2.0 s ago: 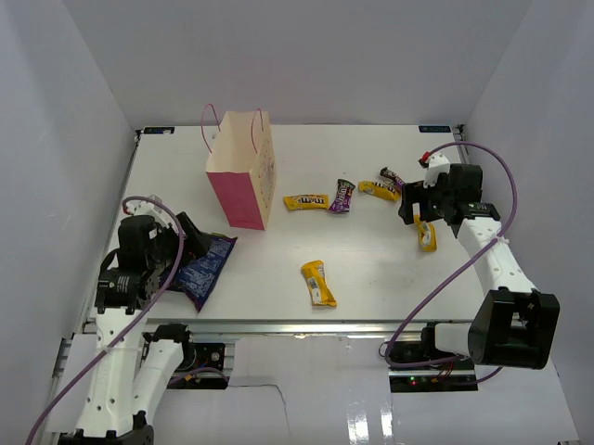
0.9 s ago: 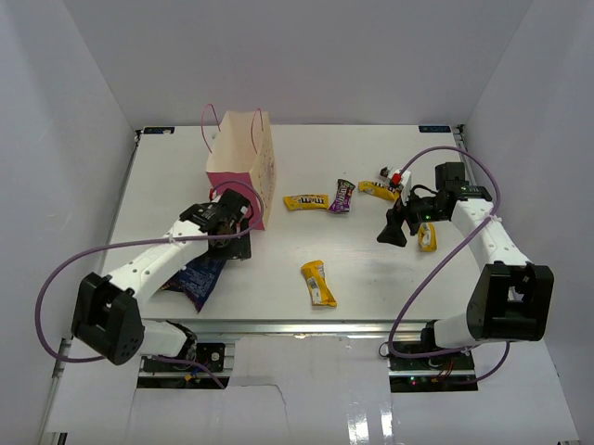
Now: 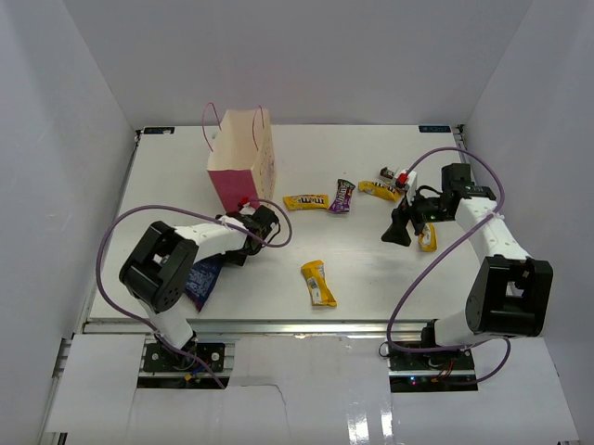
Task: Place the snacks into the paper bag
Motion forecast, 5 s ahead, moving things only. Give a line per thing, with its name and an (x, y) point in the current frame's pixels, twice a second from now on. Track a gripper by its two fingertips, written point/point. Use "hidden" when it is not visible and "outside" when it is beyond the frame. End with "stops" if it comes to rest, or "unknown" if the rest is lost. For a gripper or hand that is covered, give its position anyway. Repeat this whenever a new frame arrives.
pink and cream paper bag: (243, 167) (243, 167) (243, 168) (243, 168) (243, 168) (243, 168) (243, 168) (246, 169) (262, 175) (278, 183) (293, 189)
large dark blue snack bag: (197, 268) (199, 277) (232, 273) (243, 247) (252, 200) (255, 130) (231, 98) (212, 93) (227, 106) (243, 117) (260, 114)
yellow M&M's packet: (306, 202) (306, 202) (306, 202) (306, 202) (306, 202) (306, 202) (306, 202) (309, 202) (318, 203) (328, 204) (338, 205)
purple and brown M&M's packet: (343, 196) (343, 196) (343, 196) (343, 196) (343, 196) (343, 196) (343, 196) (343, 196) (346, 197) (351, 197) (358, 195)
robot's left gripper: (201, 248)/(222, 258) (211, 254)/(218, 257) (234, 250)/(242, 251) (241, 236)/(248, 237) (242, 177)/(250, 179) (246, 93)/(255, 94) (215, 63)/(224, 63) (206, 68)/(212, 67) (225, 76)/(230, 75) (240, 92)/(244, 91) (255, 90)/(258, 89)
robot's right gripper: (382, 238)/(391, 218) (383, 237)/(393, 217) (383, 239)/(392, 219) (382, 240)/(391, 220) (382, 239)/(391, 220) (381, 243)/(390, 224) (382, 245)/(390, 225) (381, 245)/(390, 226) (381, 245)/(390, 226) (381, 246)/(390, 227) (354, 250)/(366, 233)

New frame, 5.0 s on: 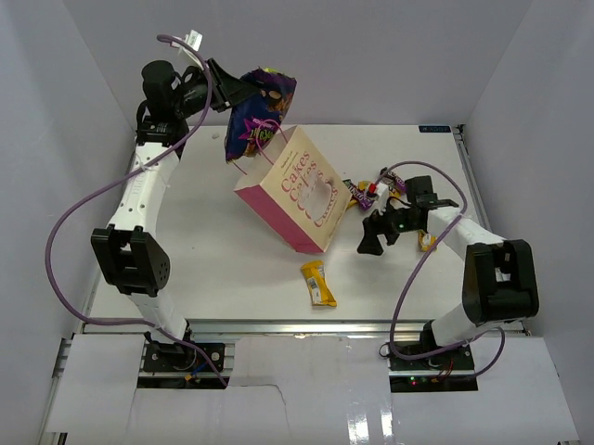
pink and cream paper bag: (294, 189) (279, 190) (265, 186) (260, 185) (270, 166) (274, 159) stops
large dark blue snack bag: (259, 113) (269, 124) (268, 127) (265, 132) (274, 148) (276, 153) stops
yellow M&M's packet: (338, 205) hidden (329, 208) (329, 208) (328, 208) (328, 209) (327, 209) (327, 211) (331, 220) (281, 141) (270, 151)
robot's left gripper: (254, 89)/(257, 87) (267, 100)/(270, 99) (265, 101)/(267, 100) (260, 108)/(264, 106) (257, 112)/(267, 108) (252, 104)/(267, 101) (189, 164)/(219, 161) (201, 241)/(223, 223) (217, 252)/(224, 244) (226, 256)/(237, 242) (229, 258)/(243, 242)
robot's right gripper: (357, 250)/(369, 234) (319, 233)/(332, 218) (291, 208)/(305, 194) (296, 216)/(307, 201) (308, 220)/(318, 203) (306, 221)/(316, 206) (340, 229)/(334, 203) (332, 220)/(328, 206) (332, 226)/(331, 222) (273, 131)/(276, 128) (256, 117)/(275, 111)

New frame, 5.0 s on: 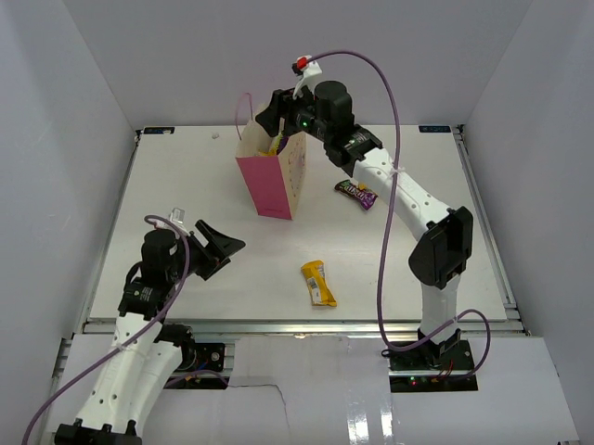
yellow candy packet with white label: (318, 284) (318, 284) (322, 283) (299, 215) (265, 109) (266, 145) (267, 155) (267, 155) (267, 155) (267, 155) hidden
yellow candy packet with white label: hidden (424, 233) (424, 233) (424, 233) (424, 233) (424, 233) (426, 233) (419, 235) (317, 158) (264, 113) (269, 149)
robot's left gripper: (229, 258)/(243, 242) (280, 287)/(304, 275) (312, 283)/(324, 279) (306, 255)/(312, 254) (251, 101)/(258, 100) (250, 115)/(276, 113) (206, 151)/(238, 148) (197, 231)/(224, 222) (202, 241)/(227, 231) (205, 242)/(229, 232) (209, 241)/(234, 231)
robot's right gripper: (256, 117)/(275, 111) (312, 185)/(328, 159) (371, 245)/(390, 224) (376, 242)/(396, 223) (380, 235)/(400, 218) (390, 228)/(414, 216) (421, 223)/(445, 216) (416, 228)/(418, 227) (315, 151)/(315, 150) (257, 98)/(259, 97) (258, 104)/(275, 85)

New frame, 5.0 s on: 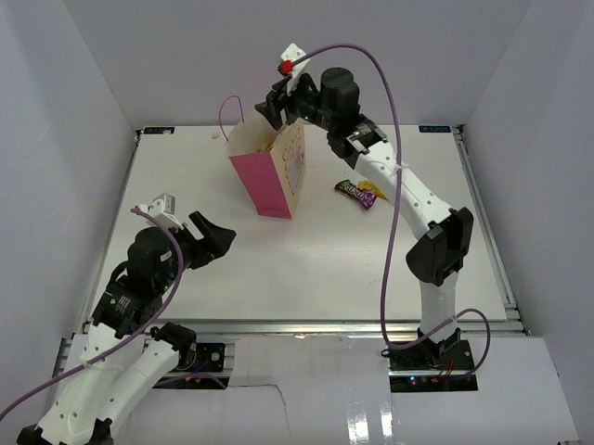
purple and brown M&M's packet: (355, 195) (355, 195) (355, 195) (355, 197) (317, 161) (254, 111) (256, 132) (257, 147) stops
yellow M&M's packet: (379, 190) (380, 190) (381, 190) (382, 191) (380, 190) (379, 190) (379, 190) (379, 190) (385, 193) (385, 193) (360, 206)
robot's left gripper: (209, 241)/(234, 231) (212, 243)/(237, 232) (216, 242)/(241, 230) (219, 241)/(244, 229) (218, 239)/(242, 228) (217, 238)/(240, 228) (228, 237)/(251, 226) (253, 228)/(274, 220) (256, 230)/(277, 221) (259, 231)/(279, 221) (290, 243)/(309, 230)
robot's right gripper: (258, 104)/(275, 85) (340, 161)/(355, 141) (346, 195)/(358, 177) (351, 198)/(354, 193) (331, 163)/(332, 161) (243, 97)/(244, 95) (244, 109)/(258, 92) (354, 142)/(368, 119) (379, 203)/(388, 185) (383, 204)/(389, 191) (370, 223)/(371, 222)

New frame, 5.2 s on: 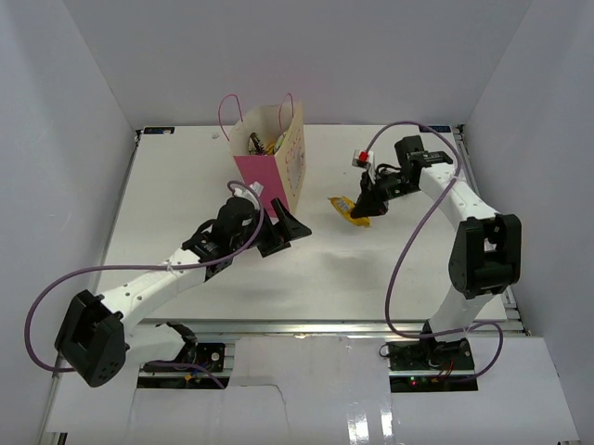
purple and brown M&M's packet: (257, 147) (257, 148) (260, 148) (270, 140) stops
yellow M&M's packet: (350, 211) (261, 134) (257, 134) (256, 146) stops
purple and brown M&M's packet: hidden hidden (396, 181) (396, 181) (396, 181) (397, 181) (397, 187) (360, 217) (320, 235) (289, 197) (245, 129)
robot's left gripper: (290, 243)/(309, 231) (267, 248)/(287, 239) (261, 250)/(282, 241) (259, 250)/(281, 242) (257, 246)/(280, 239) (262, 242)/(285, 233) (282, 234)/(301, 224) (303, 231)/(320, 217) (313, 231)/(324, 221) (298, 211)/(302, 209) (225, 88)/(231, 86)
robot's right gripper: (350, 215)/(350, 214) (261, 132)/(261, 130) (251, 122)/(269, 107) (346, 127)/(365, 101) (388, 180)/(407, 166) (391, 187)/(402, 177) (400, 190)/(404, 187) (368, 221)/(369, 219) (319, 238)/(320, 235) (321, 234)/(325, 213) (347, 217)/(356, 196)

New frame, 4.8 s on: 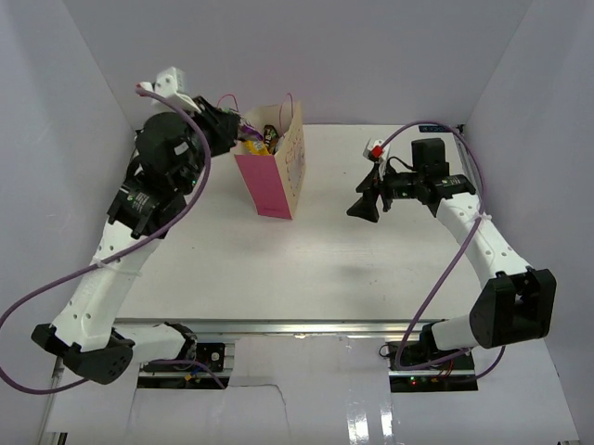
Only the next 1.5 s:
purple and brown M&M's packet: (245, 129) hidden (276, 139) (276, 139)
robot's left gripper: (234, 118)/(239, 116) (248, 115)/(272, 113) (219, 134)/(253, 133) (197, 225)/(227, 226)
robot's right gripper: (346, 212)/(355, 190) (362, 210)/(375, 187) (384, 193)/(409, 177) (402, 180)/(432, 169)

